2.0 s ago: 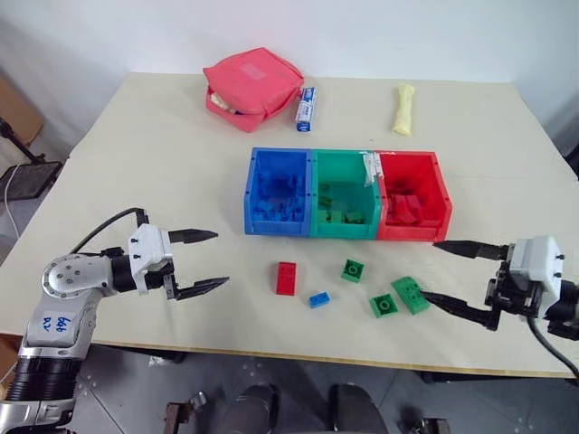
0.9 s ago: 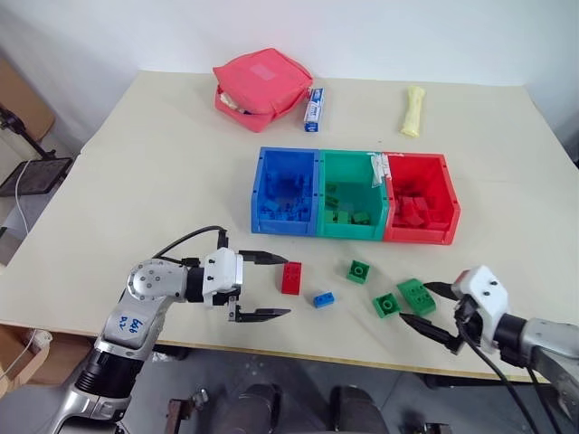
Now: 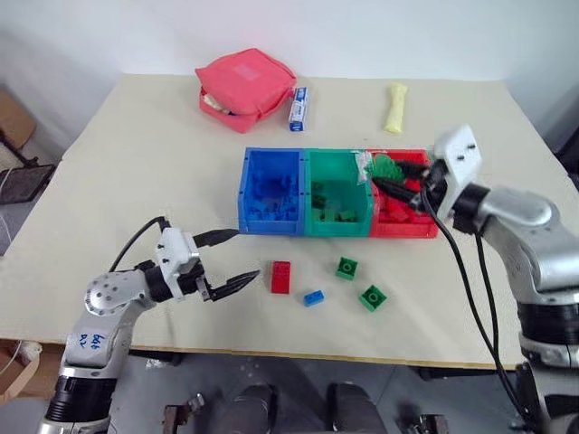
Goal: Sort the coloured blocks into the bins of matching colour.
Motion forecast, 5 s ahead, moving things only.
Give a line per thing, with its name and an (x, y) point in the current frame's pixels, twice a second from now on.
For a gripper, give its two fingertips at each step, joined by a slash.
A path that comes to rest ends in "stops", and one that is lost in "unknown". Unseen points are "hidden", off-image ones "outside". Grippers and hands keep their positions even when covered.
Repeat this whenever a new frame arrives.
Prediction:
large green block: (385, 169) (360, 199) (348, 197) (344, 197) (340, 196) (343, 194) stops
square green block: (373, 297) (383, 304) (373, 298) (372, 278) (368, 230) (336, 204) (327, 201) stops
square green block: (346, 268) (357, 272) (347, 268) (345, 267) (340, 266) (343, 267) (341, 266) (343, 267) (343, 267) (336, 199) (318, 193)
left gripper: (240, 231)/(261, 270) (243, 227)/(261, 269) (266, 248)/(274, 292) (266, 251)/(274, 296) (250, 239)/(265, 280) (218, 223)/(244, 257) (249, 242)/(262, 285) (254, 253)/(264, 296) (246, 251)/(260, 292) (224, 234)/(246, 269) (216, 231)/(240, 264)
right gripper: (391, 163)/(372, 179) (389, 179)/(362, 209) (396, 244)/(379, 281) (379, 262)/(364, 295) (370, 222)/(349, 240) (350, 163)/(326, 184) (417, 234)/(398, 268) (385, 244)/(370, 280) (351, 253)/(340, 276) (346, 192)/(327, 208) (361, 180)/(339, 210)

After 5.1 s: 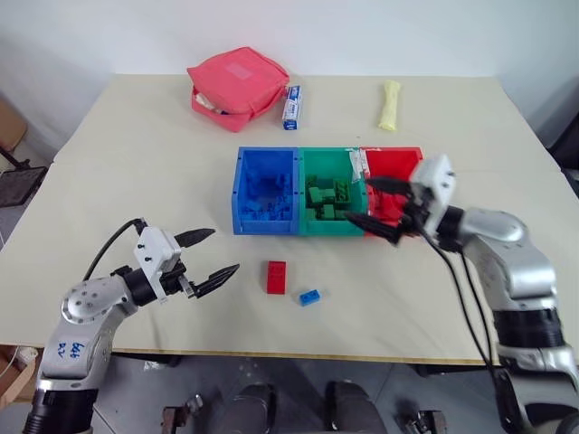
small blue block: (309, 297) (308, 296) (312, 296) (312, 284) (297, 223) (275, 180) (270, 187) (274, 188) stops
red block: (276, 278) (275, 277) (279, 277) hidden (279, 276) (278, 276) (275, 277) (278, 277) (279, 276) (281, 264) (323, 230)
left gripper: (215, 231)/(240, 264) (238, 261)/(249, 299) (317, 272)/(324, 311) (320, 278)/(325, 294) (304, 215)/(312, 226) (263, 180)/(278, 199) (228, 221)/(246, 253) (230, 249)/(248, 279) (272, 263)/(298, 286) (271, 260)/(286, 275) (316, 225)/(331, 237)
right gripper: (365, 181)/(343, 214) (389, 268)/(384, 315) (407, 267)/(395, 314) (420, 259)/(402, 305) (435, 239)/(407, 278) (429, 232)/(398, 267) (411, 237)/(386, 276) (399, 240)/(381, 283) (396, 249)/(380, 293) (417, 249)/(393, 288) (449, 255)/(413, 288)

